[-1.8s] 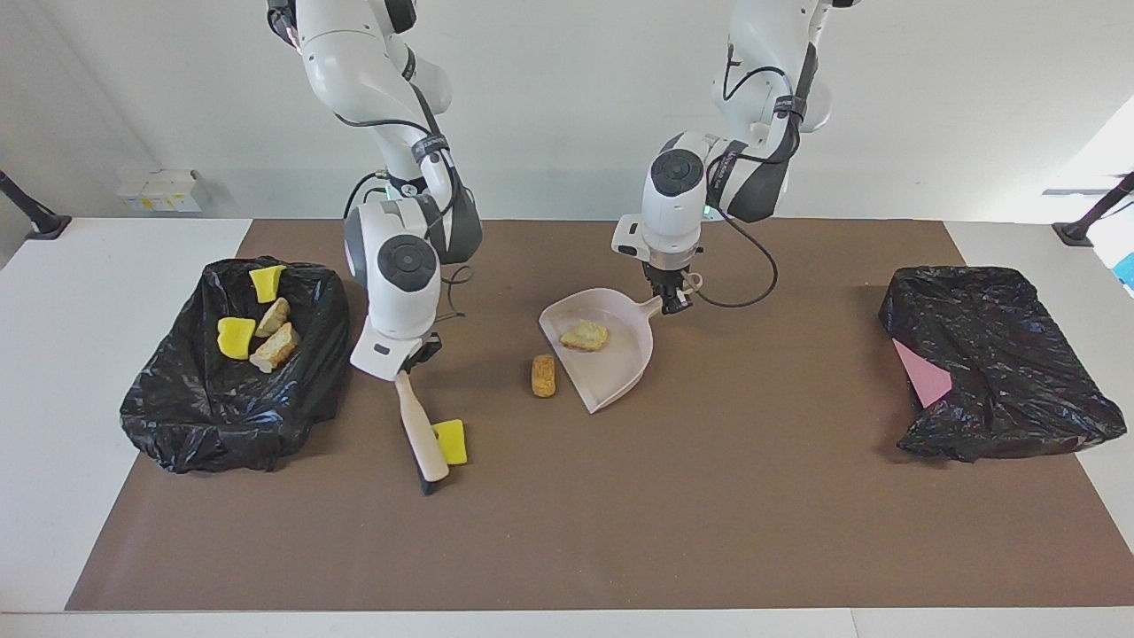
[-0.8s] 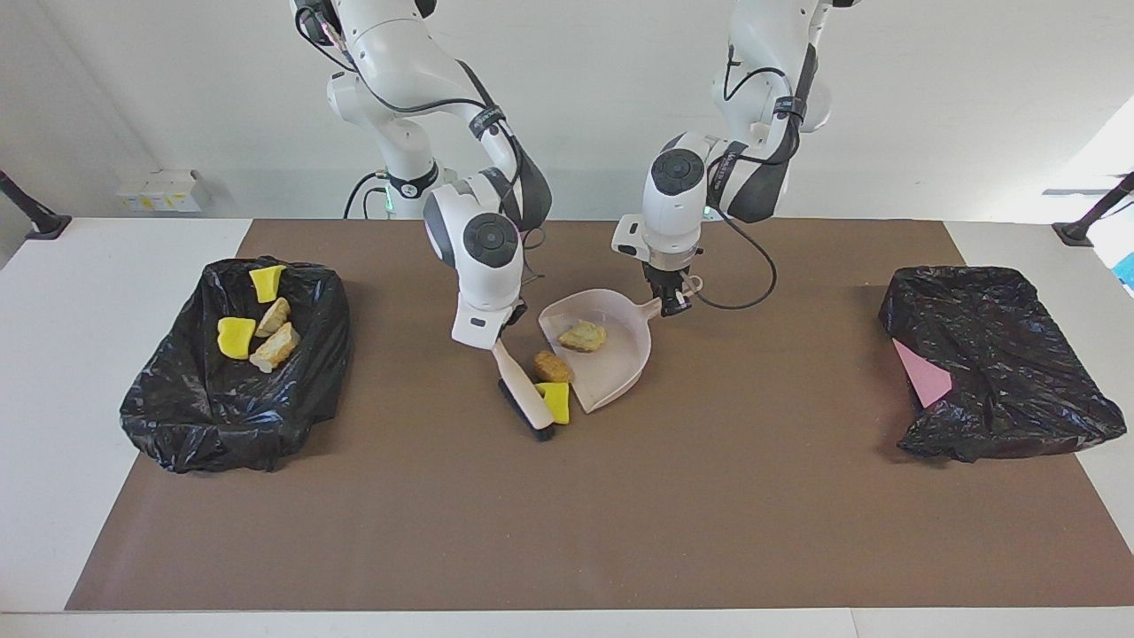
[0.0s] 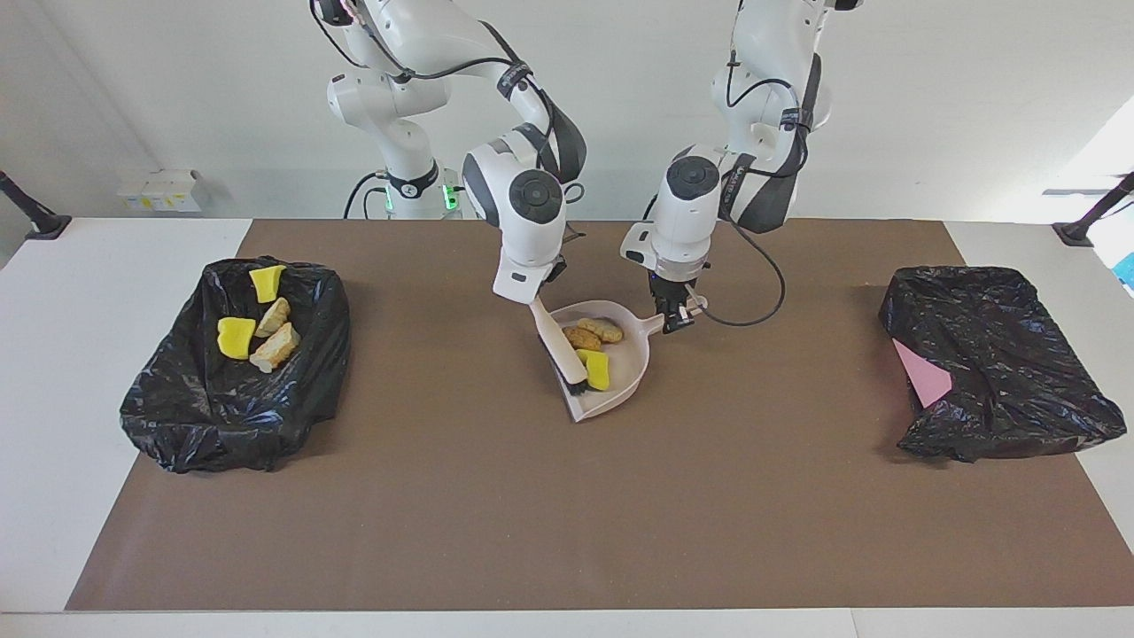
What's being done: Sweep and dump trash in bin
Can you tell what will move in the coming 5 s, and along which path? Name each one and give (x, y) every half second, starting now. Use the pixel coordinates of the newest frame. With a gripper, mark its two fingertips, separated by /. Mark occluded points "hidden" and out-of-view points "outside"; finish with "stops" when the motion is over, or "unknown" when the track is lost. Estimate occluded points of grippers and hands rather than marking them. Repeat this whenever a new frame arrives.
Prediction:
hand brush with beige handle: (560, 346) (556, 333) (578, 286) (583, 261) (583, 244) (583, 234) stops
pale pink dustpan: (601, 356) (675, 369) (726, 356) (756, 346) (843, 325) (947, 310) (1011, 319) (1056, 317) (1065, 312) (1060, 296) (991, 312)
yellow sponge piece: (594, 369) (664, 385) (714, 372) (746, 363) (833, 342) (940, 328) (1002, 338) (1033, 347) (1017, 356) (1021, 365) (1021, 365)
golden brown nugget: (581, 339) (652, 351) (702, 337) (732, 326) (817, 305) (917, 292) (976, 305) (966, 350) (962, 356) (962, 356) hidden
pale bread piece: (599, 330) (673, 342) (725, 330) (755, 321) (839, 301) (942, 285) (1004, 292) (975, 324) (985, 326) (994, 324) hidden
robot's left gripper: (699, 333)/(706, 346) (744, 337)/(752, 351) (799, 329)/(806, 344) (879, 311)/(887, 327) (970, 289)/(980, 303) (1055, 273)/(1067, 288) outside outside outside outside (1009, 249)/(1026, 261)
robot's right gripper: (512, 302)/(525, 300) (548, 281)/(561, 281) (570, 241)/(582, 240) (580, 201)/(592, 201) (575, 202)/(587, 201) (576, 201)/(591, 201) (573, 212)/(605, 212) (504, 266)/(550, 269) (380, 279)/(434, 282) (293, 211)/(357, 221) (279, 204)/(343, 213)

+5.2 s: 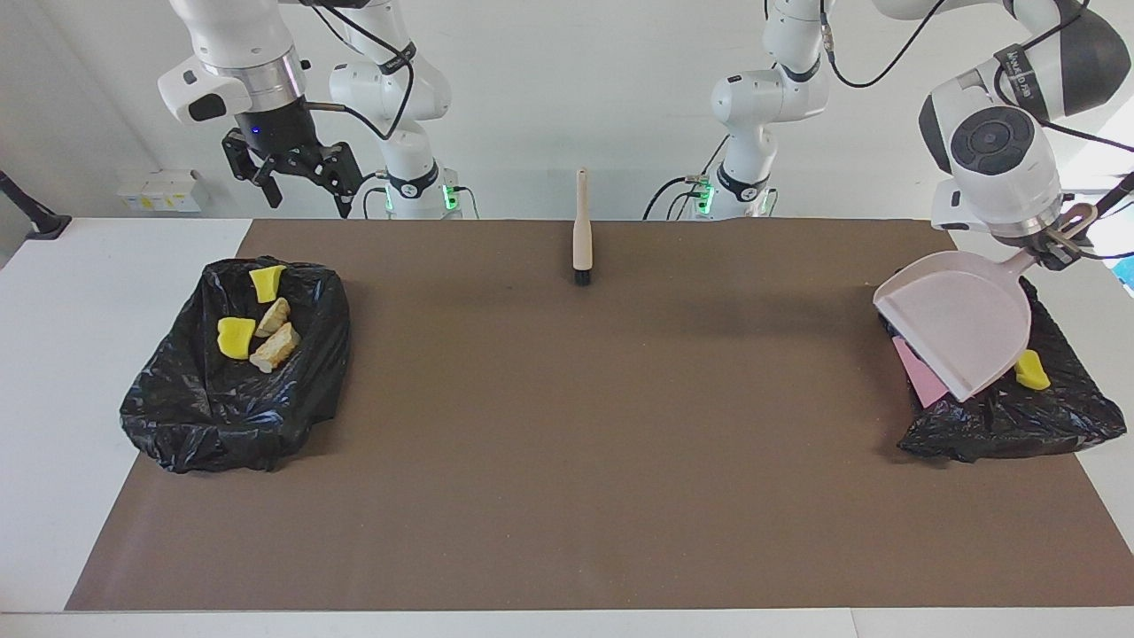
pale pink dustpan: (960, 319) (872, 344) (781, 353) (692, 367) (632, 404) (618, 417) (606, 422) stops
robot's left gripper: (963, 258)/(980, 268) (848, 270)/(866, 277) (741, 271)/(760, 274) (683, 289)/(702, 291) (623, 336)/(640, 338) (604, 355)/(620, 356) (600, 354)/(647, 357) (676, 357)/(728, 357) (776, 343)/(831, 345) (833, 294)/(891, 298) (859, 252)/(921, 256)
robot's right gripper: (279, 203)/(343, 213) (262, 198)/(326, 209) (245, 189)/(307, 201) (249, 189)/(312, 199) stops

